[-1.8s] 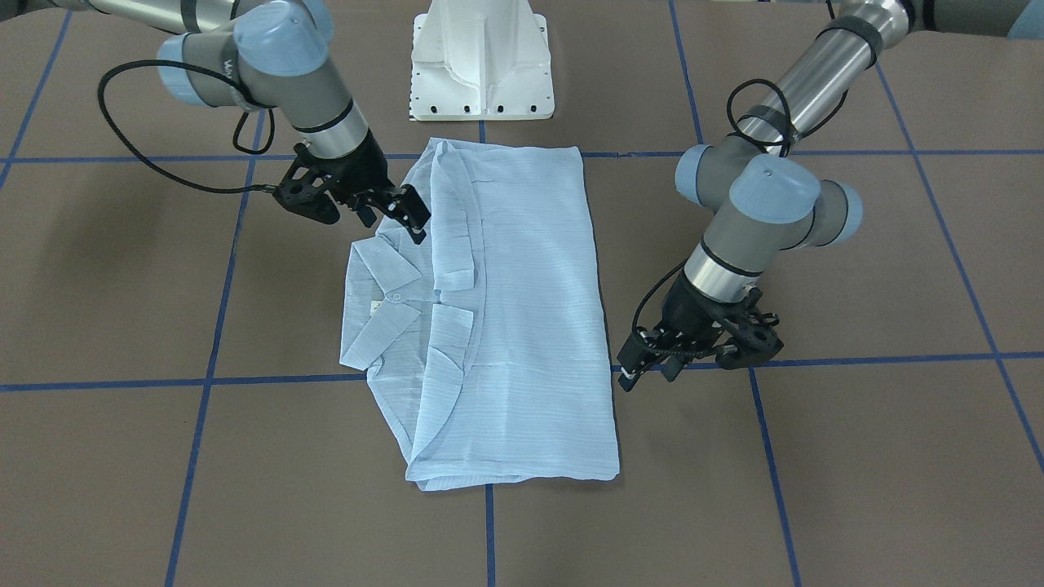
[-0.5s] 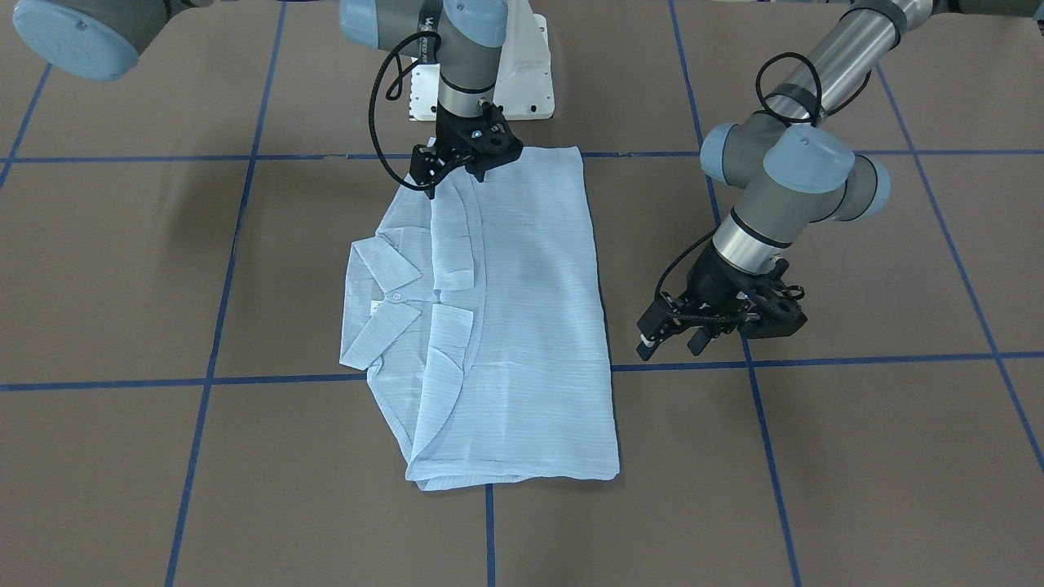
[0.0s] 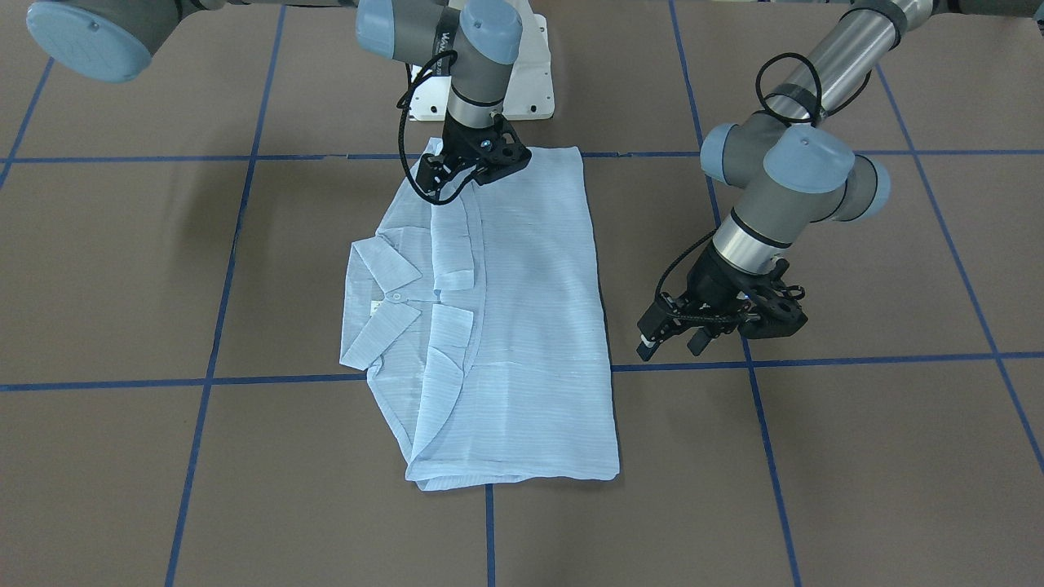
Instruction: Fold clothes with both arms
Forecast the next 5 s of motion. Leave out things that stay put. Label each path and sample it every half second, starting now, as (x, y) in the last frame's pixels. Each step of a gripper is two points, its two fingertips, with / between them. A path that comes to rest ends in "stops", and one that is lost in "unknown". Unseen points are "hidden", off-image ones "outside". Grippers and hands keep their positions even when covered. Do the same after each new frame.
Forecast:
robot's left gripper: (690, 353)/(643, 357) (689, 352)/(643, 357) (689, 352)/(643, 356) (689, 349)/(642, 352) (701, 334)/(654, 336) (709, 324)/(663, 325) (708, 323)/(662, 325) (708, 322)/(662, 323) (703, 313)/(656, 312) (701, 302)/(653, 302) (702, 290)/(652, 291)
robot's right gripper: (476, 183)/(435, 201) (464, 185)/(423, 202) (401, 178)/(356, 195) (375, 171)/(327, 186) (415, 172)/(367, 188) (454, 176)/(409, 193) (459, 167)/(416, 184) (448, 168)/(406, 185) (433, 180)/(390, 197) (391, 191)/(345, 205) (354, 165)/(304, 178)

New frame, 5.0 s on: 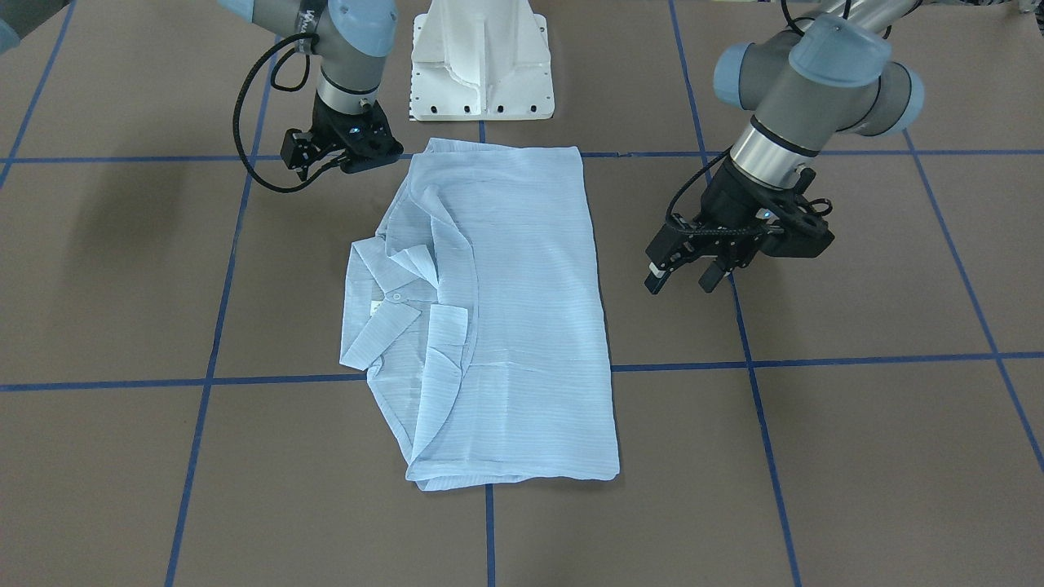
robot's left gripper: (702, 290)/(652, 291) (716, 279)/(666, 278) (726, 274)/(677, 272) (727, 273)/(677, 271) (727, 270)/(677, 268) (731, 263)/(680, 261) stops
robot's right gripper: (356, 164)/(306, 177) (416, 187)/(368, 204) (466, 215)/(419, 234) (455, 222)/(409, 241) (428, 213)/(380, 231) (364, 192)/(313, 208) (372, 179)/(317, 192) (430, 170)/(379, 159) (448, 175)/(419, 148) (446, 175)/(425, 150) (451, 173)/(430, 147)

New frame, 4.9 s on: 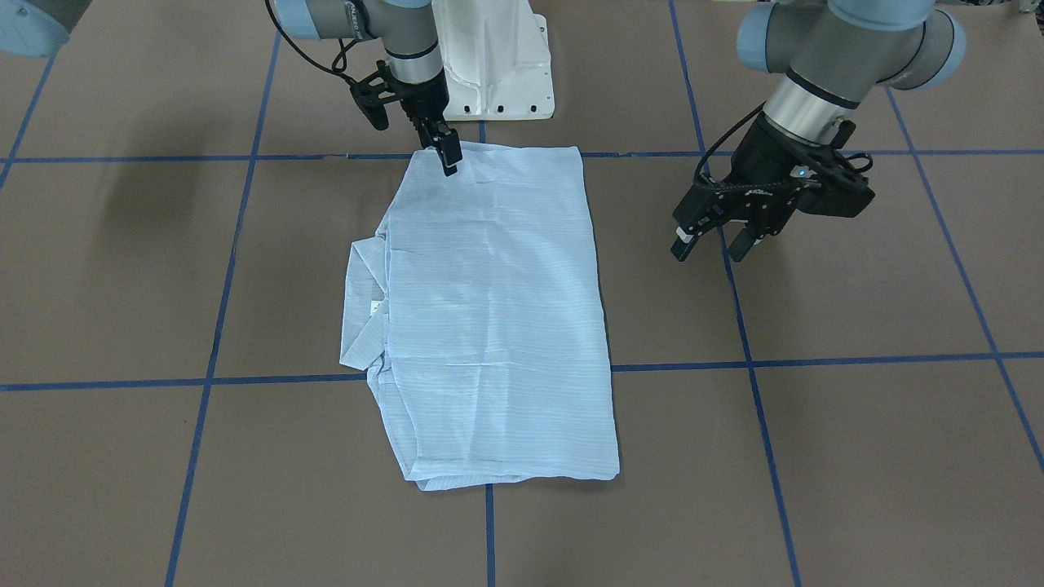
robot's left gripper: (730, 260)/(678, 258) (730, 260)/(679, 258) (731, 260)/(679, 259) (731, 260)/(680, 259) (733, 261)/(681, 260) (724, 255)/(674, 255) (636, 205)/(592, 207) (584, 157)/(548, 169) (577, 136)/(547, 151) (574, 140)/(550, 152) (576, 145)/(553, 157)
robot's right gripper: (451, 174)/(429, 148) (451, 168)/(430, 142) (449, 166)/(426, 140) (447, 166)/(429, 145) (439, 159)/(438, 158) (438, 156)/(438, 156) stops

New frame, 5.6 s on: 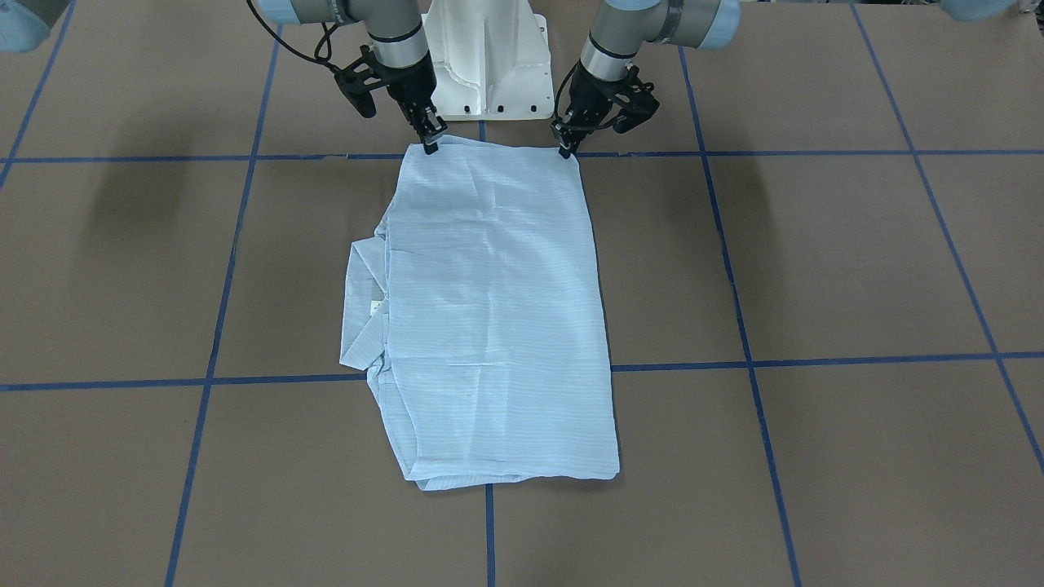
light blue shirt: (491, 318) (487, 312) (486, 318) (487, 332) (488, 346) (488, 357) (488, 367) stops
robot's left gripper: (568, 154)/(560, 158) (553, 139)/(553, 139) (550, 93)/(549, 93) (567, 154)/(567, 154) (583, 237)/(583, 238) (603, 346)/(602, 346) (620, 402)/(619, 402) (638, 425)/(628, 432) (668, 425)/(652, 434) (810, 394)/(788, 392) (1030, 346)/(970, 328)
robot's right gripper: (432, 152)/(432, 151) (433, 148)/(433, 148) (423, 126)/(423, 126) (420, 170)/(420, 170) (430, 261)/(430, 260) (443, 355)/(443, 355) (445, 410)/(445, 410) (444, 438)/(430, 427) (383, 478)/(334, 446) (195, 465)/(138, 442) outside

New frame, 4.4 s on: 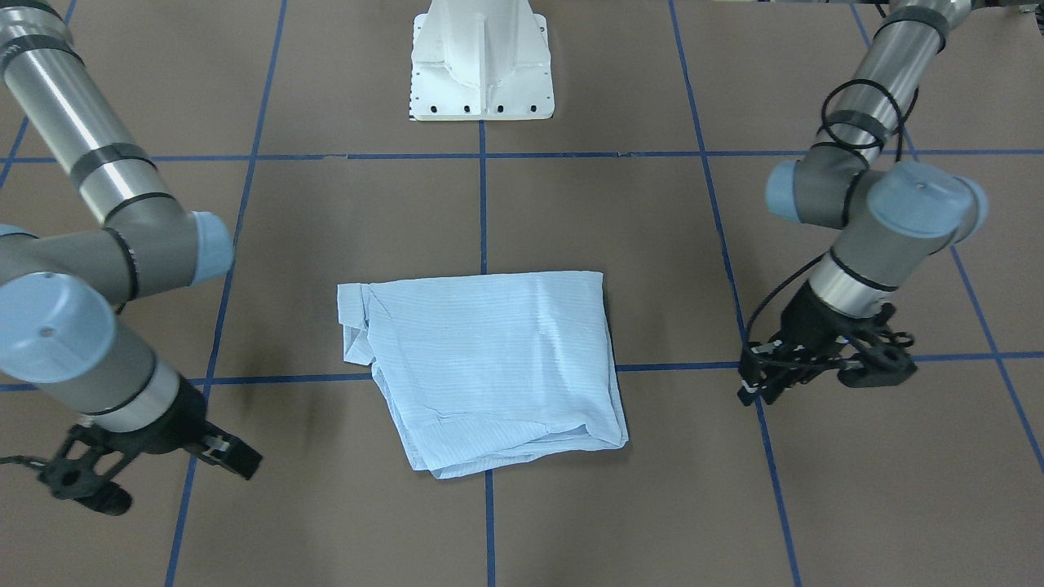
robot's left gripper: (760, 400)/(739, 402) (975, 366)/(933, 353) outside outside outside outside outside outside outside outside outside
robot's right gripper: (257, 471)/(201, 445) (31, 422)/outside outside outside outside outside outside outside outside stops

